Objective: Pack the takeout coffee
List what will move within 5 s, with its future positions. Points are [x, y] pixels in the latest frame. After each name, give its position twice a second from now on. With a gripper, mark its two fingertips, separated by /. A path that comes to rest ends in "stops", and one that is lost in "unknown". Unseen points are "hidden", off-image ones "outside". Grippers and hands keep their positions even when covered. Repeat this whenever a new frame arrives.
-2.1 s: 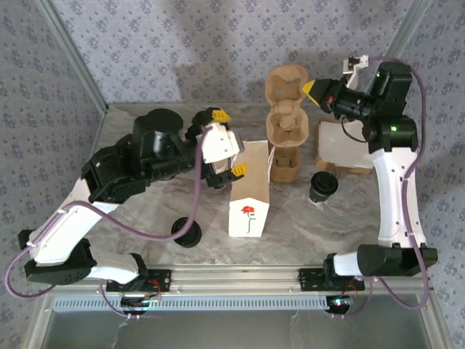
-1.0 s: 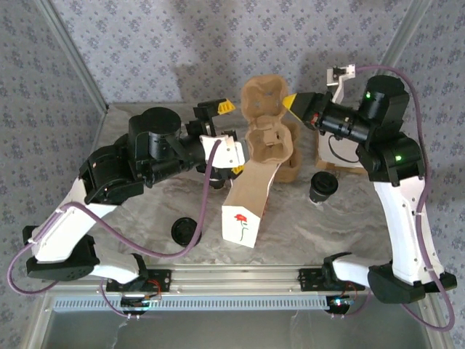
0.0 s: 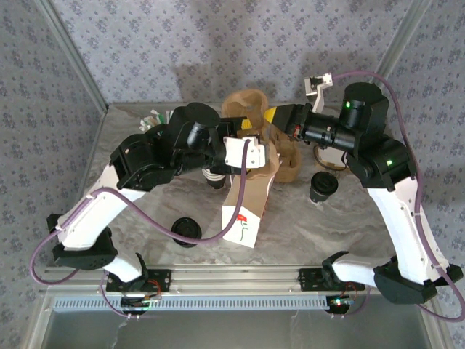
brown pulp cup carrier: [251, 134] [249, 137] [249, 137] [249, 136] [243, 142] [238, 148] [234, 153] [237, 157] [245, 166] [259, 190] [260, 193]
white paper bag with rose: [249, 198] [249, 198] [249, 198] [249, 198] [249, 197] [249, 197] [248, 196] [249, 196] [251, 193] [260, 193] [261, 194]
robot's left gripper: [248, 128]/[250, 156] [250, 130]/[251, 154] [249, 131]/[250, 148] [249, 132]/[250, 146] [249, 132]/[251, 144] [242, 140]/[243, 153] [233, 141]/[235, 155] [236, 144]/[238, 158] [244, 147]/[246, 162] [251, 145]/[254, 162] [240, 137]/[248, 158]
robot's right gripper: [267, 115]/[267, 115] [264, 118]/[264, 118] [264, 118]/[264, 118] [264, 118]/[265, 119] [272, 114]/[277, 118] [291, 150]/[296, 154] [268, 160]/[274, 165] [268, 165]/[271, 166] [274, 162]/[274, 162] [278, 161]/[278, 161] [279, 160]/[279, 160]

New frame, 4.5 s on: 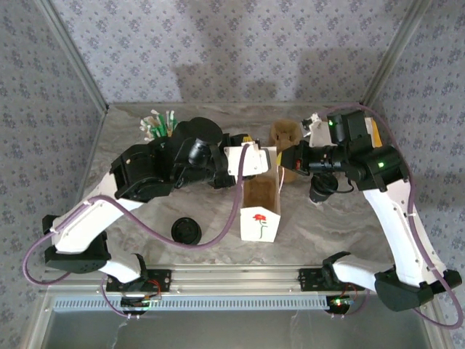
robot's left gripper: [251, 145]/[254, 162] [240, 137]/[248, 158] [230, 126]/[244, 152] [223, 119]/[243, 148] [216, 116]/[240, 147] [197, 108]/[228, 131] [189, 115]/[221, 128] [206, 134]/[235, 145] [222, 140]/[249, 154] [225, 141]/[252, 153] [231, 143]/[248, 151]
robot's right gripper: [278, 161]/[278, 161] [279, 160]/[279, 160] [282, 159]/[283, 160] [283, 160]/[285, 161] [287, 156]/[294, 159] [301, 147]/[310, 149] [269, 141]/[278, 140] [264, 157]/[272, 155] [267, 160]/[276, 159] stops

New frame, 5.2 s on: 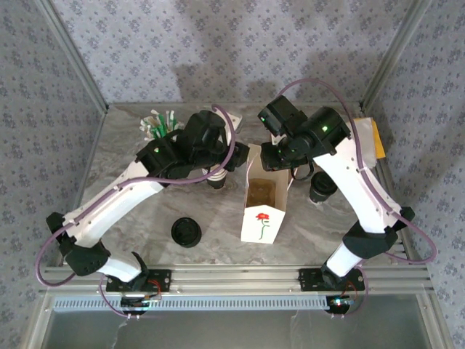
brown pulp cup carrier: [260, 198] [260, 198] [260, 198] [260, 198] [245, 193] [238, 190] [243, 189] [243, 183] [241, 184] stops
white paper bag with rose: [264, 194] [265, 194] [265, 194] [265, 194] [246, 191] [237, 188] [244, 184] [248, 178] [243, 179] stops
robot's left gripper: [235, 145]/[245, 149] [241, 146]/[241, 146] [234, 133]/[253, 141] [252, 150]/[259, 153] [239, 146]/[240, 146] [236, 145]/[236, 145] [234, 139]/[234, 139] [231, 134]/[232, 133] [217, 139]/[231, 134] [195, 128]/[222, 128] [194, 134]/[223, 137]
robot's right gripper: [269, 163]/[278, 161] [274, 161]/[284, 160] [276, 160]/[287, 159] [280, 163]/[291, 161] [284, 160]/[295, 159] [278, 143]/[292, 142] [290, 140]/[307, 139] [295, 143]/[312, 144] [315, 147]/[333, 149] [332, 169]/[355, 175] [323, 164]/[346, 175]

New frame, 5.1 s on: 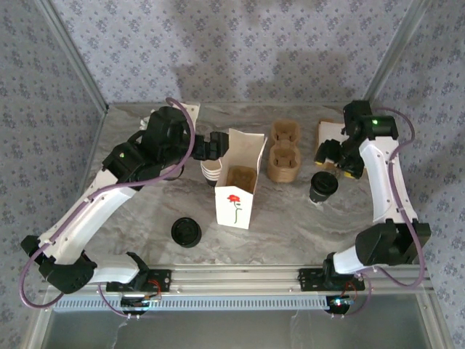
black lidded coffee cup: [323, 187] [323, 187] [323, 187] [323, 187] [323, 187] [323, 187] [323, 187] [323, 189] [324, 194] [325, 198] [327, 201]
robot's left gripper: [194, 134]/[223, 138] [194, 136]/[223, 140] [194, 137]/[223, 141] [199, 141]/[228, 145] stops
robot's right gripper: [321, 163]/[345, 173] [319, 161]/[342, 166] [308, 177]/[329, 167] [311, 182]/[331, 170] [315, 185]/[335, 172] [316, 183]/[335, 172] [313, 186]/[332, 176] [313, 185]/[332, 177] [314, 188]/[333, 180] [316, 192]/[336, 188] [318, 192]/[340, 191]

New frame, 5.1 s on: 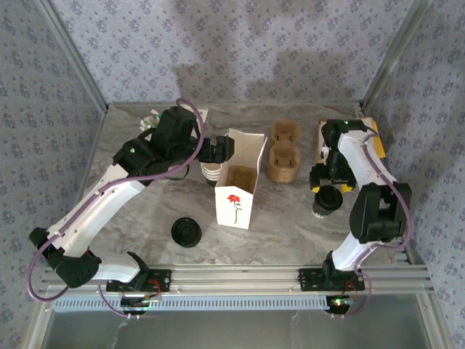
black lidded coffee cup: [327, 201] [328, 201] [328, 201] [328, 201] [328, 201] [328, 201] [328, 201] [329, 199] [331, 195] [332, 190] [317, 175]
robot's right gripper: [318, 191]/[342, 191] [317, 191]/[344, 192] [317, 194]/[343, 194] [320, 193]/[345, 195] [319, 195]/[342, 198] [319, 195]/[341, 198] [319, 195]/[342, 199] [321, 195]/[341, 199] [325, 191]/[344, 195] [326, 186]/[346, 190] [312, 173]/[332, 177]

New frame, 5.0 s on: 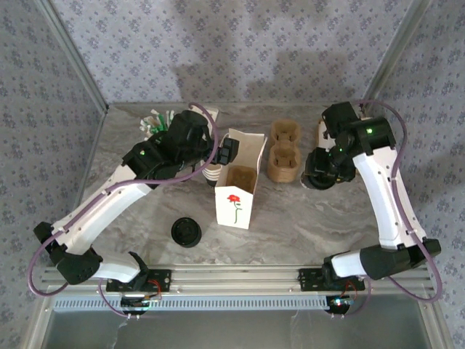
black lidded coffee cup: [318, 175] [308, 173] [298, 171] [288, 169] [281, 178] [275, 182] [268, 178] [259, 170] [259, 167] [260, 161] [258, 155]
robot's left gripper: [202, 135]/[232, 142] [209, 133]/[232, 139] [223, 130]/[235, 132] [227, 121]/[239, 123] [225, 119]/[237, 120] [225, 119]/[237, 121] [226, 119]/[237, 121] [229, 121]/[240, 123] [229, 120]/[240, 120] [232, 120]/[242, 120] [221, 117]/[233, 117]
robot's right gripper: [313, 173]/[333, 177] [297, 175]/[317, 179] [293, 163]/[312, 168] [289, 165]/[308, 170] [282, 175]/[301, 180] [278, 178]/[296, 183] [272, 177]/[291, 181] [263, 167]/[281, 171] [259, 163]/[278, 168] [263, 156]/[281, 162] [259, 151]/[278, 157]

